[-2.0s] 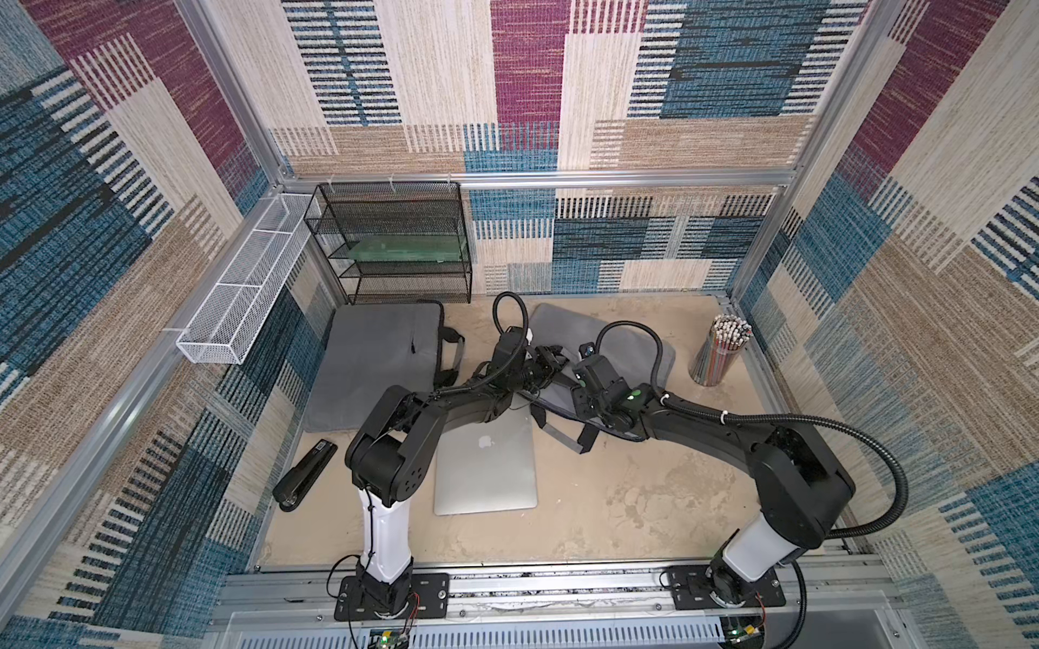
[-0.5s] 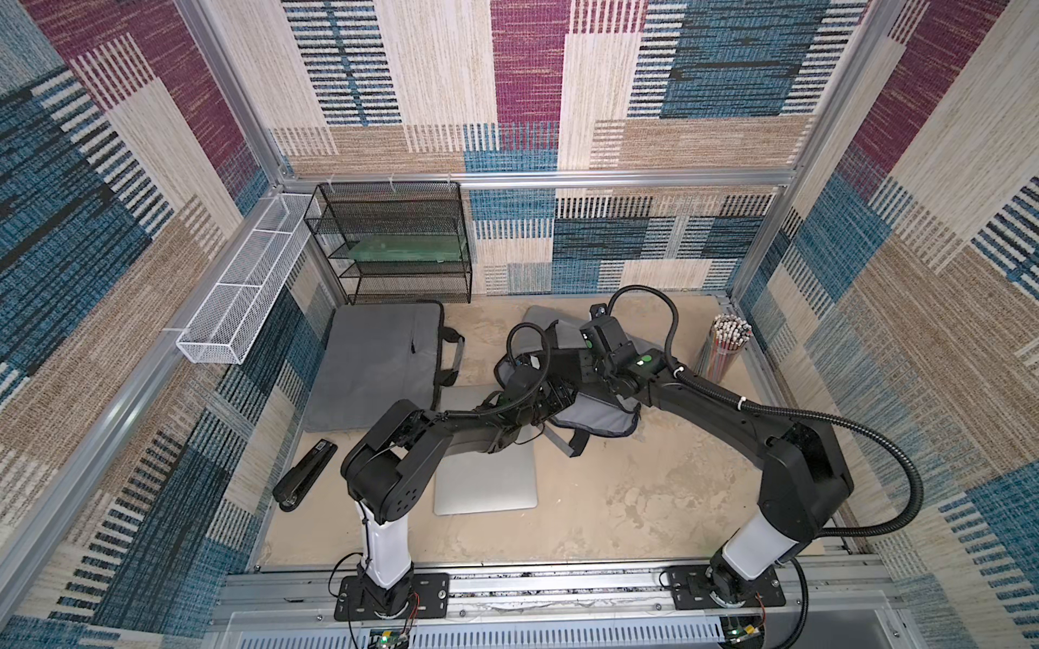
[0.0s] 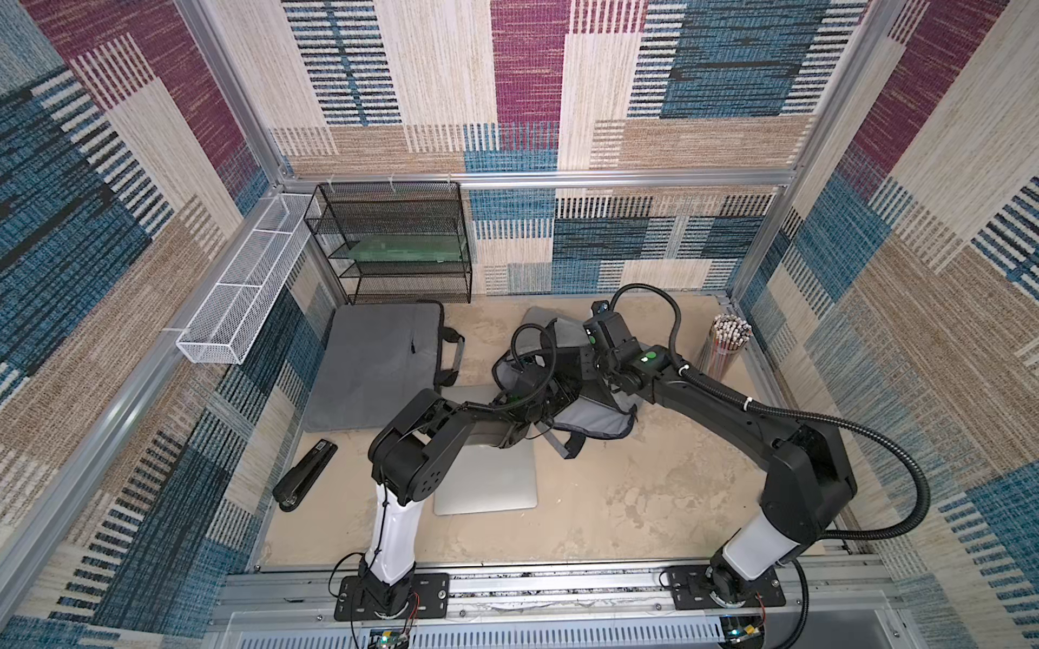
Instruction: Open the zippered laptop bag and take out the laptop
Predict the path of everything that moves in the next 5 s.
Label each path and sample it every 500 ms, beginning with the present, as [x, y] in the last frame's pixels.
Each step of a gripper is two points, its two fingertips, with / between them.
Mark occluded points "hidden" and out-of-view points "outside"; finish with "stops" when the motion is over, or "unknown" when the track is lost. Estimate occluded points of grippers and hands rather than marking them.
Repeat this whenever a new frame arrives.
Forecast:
gray zippered laptop bag: [575, 372] [571, 373] [571, 372] [572, 368] [575, 355] [578, 341] [576, 332] stops
dark gray laptop: [576, 378] [575, 378] [573, 376] [569, 376] [559, 379] [544, 383] [531, 387] [531, 398] [539, 408] [552, 413] [576, 446]
robot's left gripper: [568, 395]/[582, 384] [574, 389]/[584, 380] [578, 379]/[583, 373] [567, 376]/[571, 372] [549, 381]/[551, 377] [526, 387]/[529, 384] [516, 393]/[518, 389] [515, 401]/[516, 397] [517, 409]/[519, 405] [526, 412]/[528, 408] [554, 444]/[557, 441]
robot's right gripper: [590, 353]/[594, 352] [587, 353]/[591, 352] [586, 355]/[590, 355] [589, 357]/[593, 356] [597, 349]/[601, 349] [594, 340]/[597, 339] [588, 330]/[592, 329] [591, 332]/[604, 325] [589, 336]/[607, 326] [588, 335]/[622, 321] [605, 319]/[645, 314]

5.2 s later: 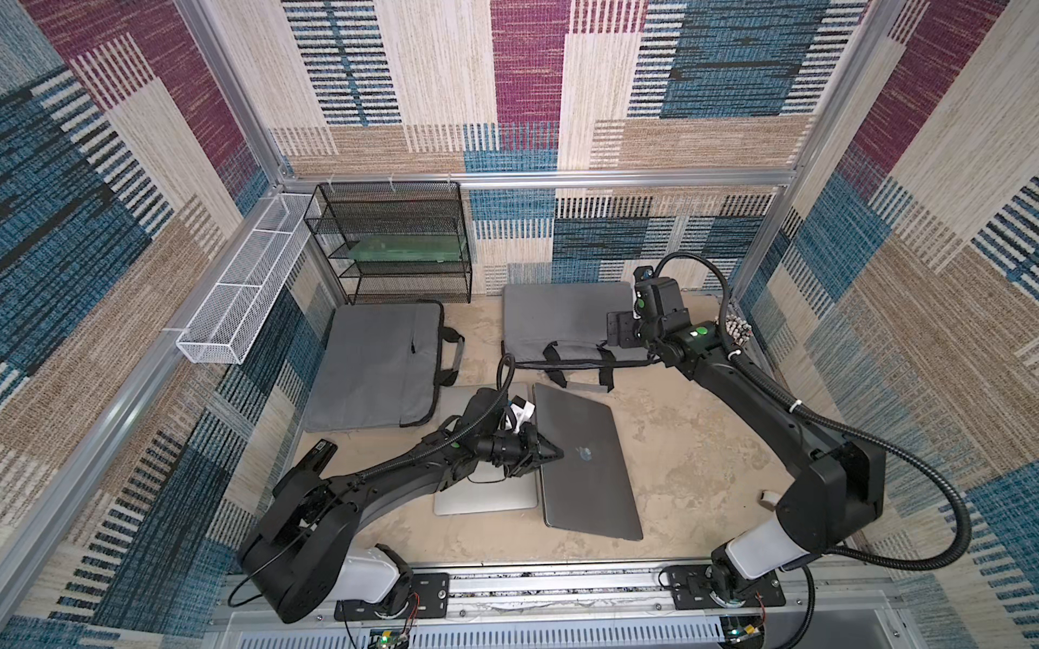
dark gray laptop: [584, 459] [602, 459] [615, 462] [622, 468] stops
robot's left gripper: [560, 457]/[563, 454] [576, 463]/[579, 460] [592, 462]/[594, 458] [593, 475]/[599, 468] [585, 486]/[595, 473] [575, 486]/[590, 468] [569, 484]/[586, 467] [542, 457]/[569, 434] [468, 432]/[505, 417] [399, 433]/[445, 419] [373, 435]/[422, 422]
robot's right gripper: [609, 323]/[651, 319] [613, 337]/[654, 335] [609, 339]/[650, 337] [609, 345]/[649, 343] [610, 346]/[649, 345] [609, 347]/[649, 345] [610, 346]/[650, 345] [619, 350]/[659, 351] [645, 351]/[687, 356] [661, 361]/[705, 366] [675, 371]/[719, 378]

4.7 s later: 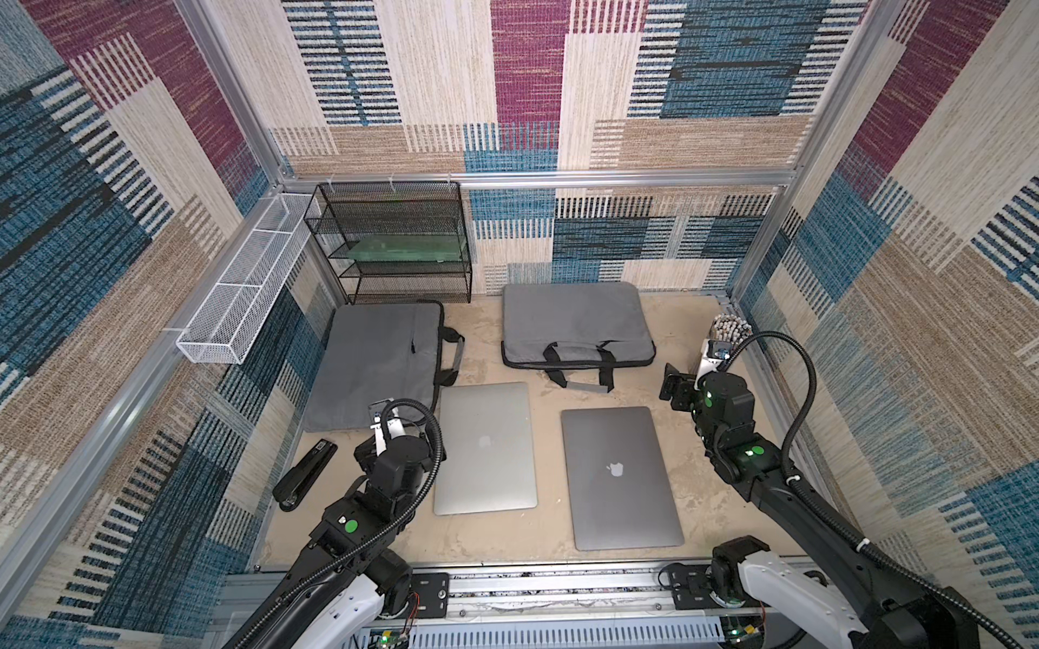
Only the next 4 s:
robot's left gripper: [382, 434]/[430, 422] [367, 433]/[415, 420] [365, 426]/[409, 413] [371, 410]/[413, 400] [389, 388]/[428, 384] stops
robot's right gripper: [667, 366]/[711, 370] [681, 373]/[725, 381] [695, 367]/[738, 376] [701, 368]/[743, 378] [698, 368]/[738, 377] [686, 362]/[726, 365] [682, 379]/[721, 381] [665, 375]/[703, 373] [665, 375]/[703, 373]

